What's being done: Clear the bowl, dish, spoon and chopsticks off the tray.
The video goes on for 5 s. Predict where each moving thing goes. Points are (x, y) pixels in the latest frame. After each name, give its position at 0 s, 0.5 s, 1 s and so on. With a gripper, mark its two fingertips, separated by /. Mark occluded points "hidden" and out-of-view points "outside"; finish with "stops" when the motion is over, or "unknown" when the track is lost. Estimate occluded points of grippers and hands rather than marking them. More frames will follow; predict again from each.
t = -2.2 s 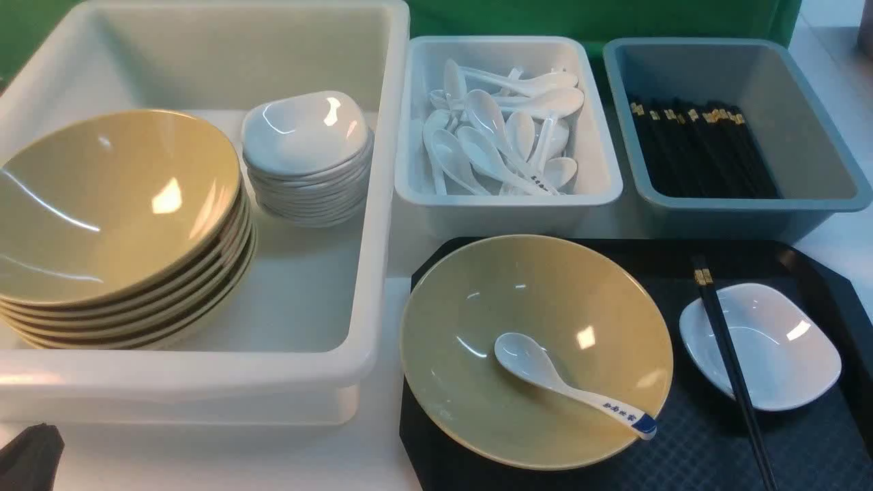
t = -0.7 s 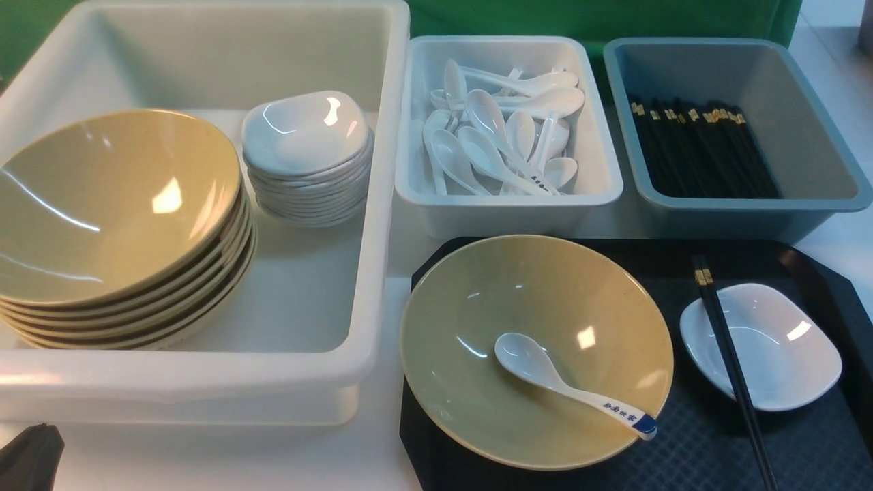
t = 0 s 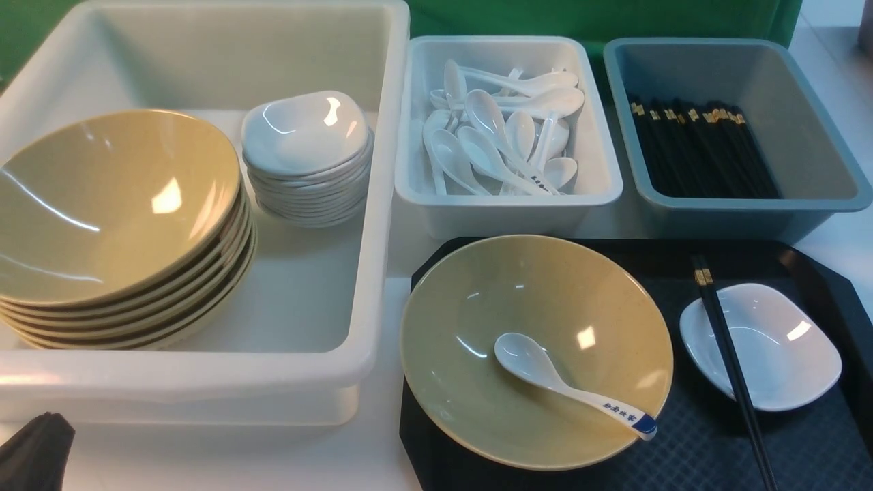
black chopsticks: (735, 375) (735, 375) (735, 375) (735, 375) (737, 375) (748, 374) (758, 373) (776, 295) (761, 165) (721, 121) (707, 143)
robot's left gripper: (31, 473)/(31, 473) (29, 417)/(29, 417) (13, 293)/(13, 293) (142, 297)/(142, 297) (453, 373)/(453, 373) outside outside (489, 465)/(489, 465) (512, 408)/(512, 408) (499, 461)/(499, 461) (497, 446)/(497, 446)
robot's right gripper: outside outside outside outside (777, 346)/(798, 339) (699, 356)/(749, 345) (712, 378)/(736, 373) (751, 329)/(759, 327) (735, 140)/(743, 139) (696, 68)/(703, 70) (661, 86)/(701, 98)

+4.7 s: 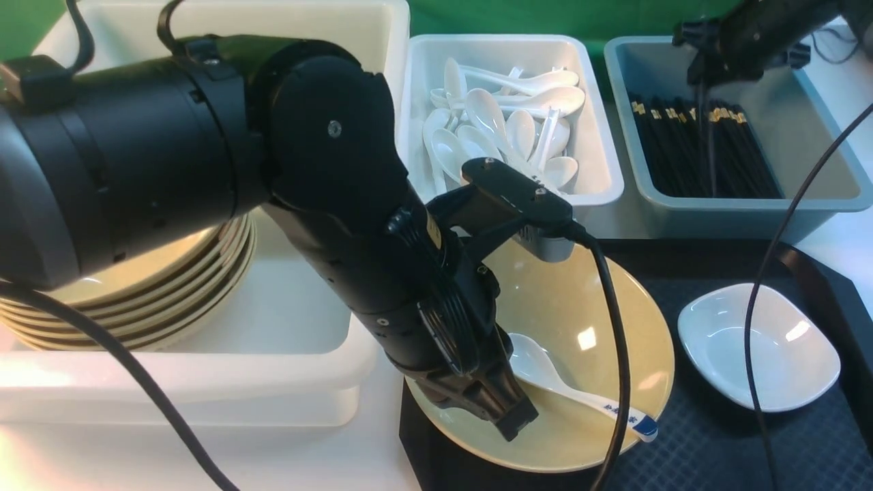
black chopsticks: (705, 127) (708, 154) (708, 154) hidden hidden (708, 154) stops
white soup spoon: (565, 383) (565, 383) (565, 383) (565, 383) (562, 369) (535, 221) (490, 65) (499, 136) stops
large tan bowl: (536, 352) (536, 352) (536, 352) (536, 352) (536, 352) (536, 352) (536, 352) (536, 352) (548, 353) (560, 355) (572, 356)
robot's left gripper: (505, 464)/(505, 464) (440, 389)/(440, 389) (243, 469)/(243, 469) (349, 446)/(349, 446) (364, 446)/(364, 446) (232, 472)/(232, 472) (319, 453)/(319, 453) (379, 394)/(379, 394) (439, 251)/(452, 260) (443, 277)/(479, 306) (487, 331)/(495, 336)
robot's right gripper: (680, 107)/(701, 112) outside/(689, 9) (580, 176)/(618, 149) (597, 434)/(624, 394) (565, 454)/(585, 423) (545, 263)/(553, 253) (491, 104)/(521, 96) (555, 119)/(601, 92) (747, 238)/(766, 223) outside outside

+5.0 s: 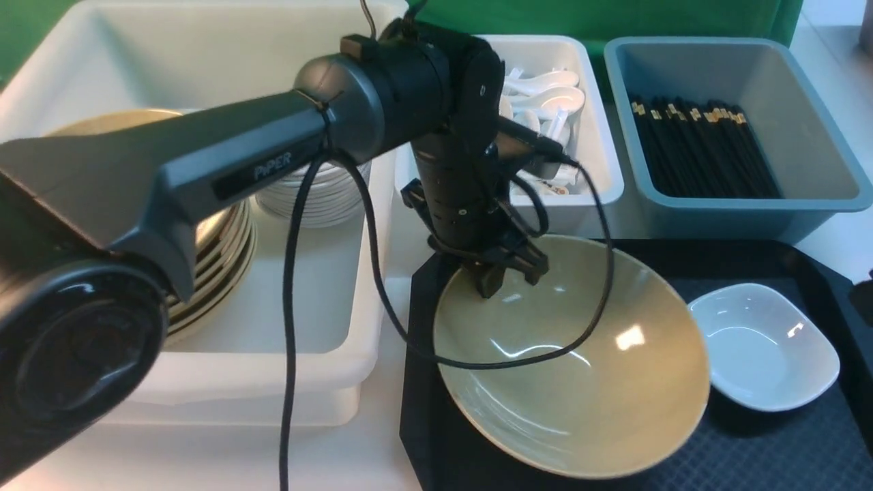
large tan bowl: (572, 356) (404, 139) (151, 142) (99, 188) (100, 196) stops
small white dish: (758, 346) (758, 346) (758, 346) (758, 346) (758, 346) (758, 346) (758, 346) (704, 288) (462, 57) (329, 70) (288, 108)
robot's left gripper: (487, 331)/(495, 336) (355, 101)/(356, 101) outside outside (14, 108)/(94, 99) (585, 275)/(644, 296) (676, 362)/(729, 384) (699, 326)/(700, 327) outside (241, 76)/(243, 76) (260, 116)/(270, 118)
robot's right gripper: outside (845, 259)/(867, 242) (813, 228)/(835, 212) (780, 227)/(801, 211) (806, 218)/(830, 200) outside outside outside (746, 252)/(749, 249) (485, 285)/(488, 281) (488, 319)/(490, 315)

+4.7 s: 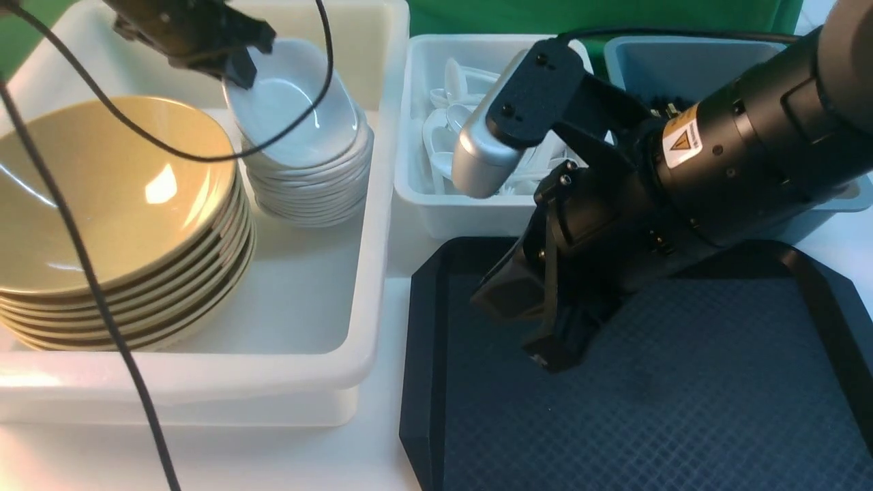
small white dish: (291, 104) (286, 111) (290, 119) (307, 128) stops
robot's left gripper: (260, 108)/(261, 108) (254, 117)/(284, 123) outside (96, 47)/(96, 47) (16, 389)/(17, 389) outside outside stops
robot's right gripper: (481, 312)/(483, 308) (492, 325)/(494, 321) (509, 342)/(511, 337) (660, 214)/(664, 208) (845, 236)/(849, 229) outside outside outside outside outside outside

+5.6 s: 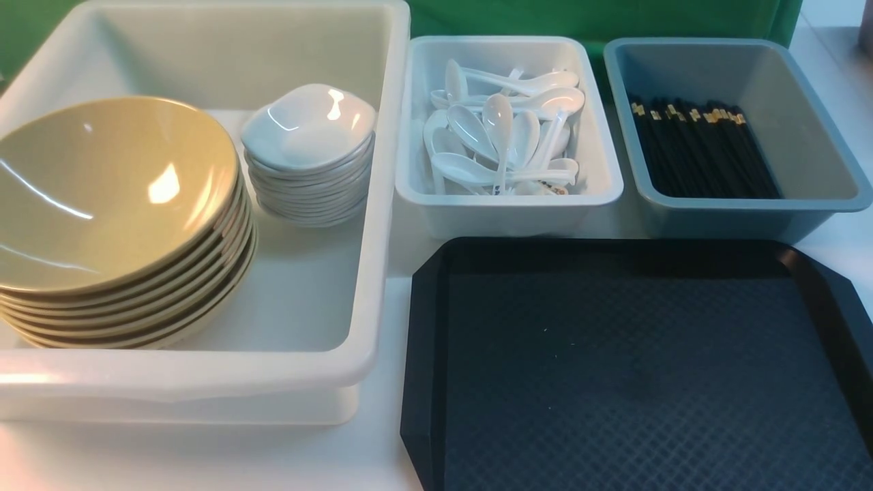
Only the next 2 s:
robot's left gripper: outside outside (12, 483)/(12, 483) stops

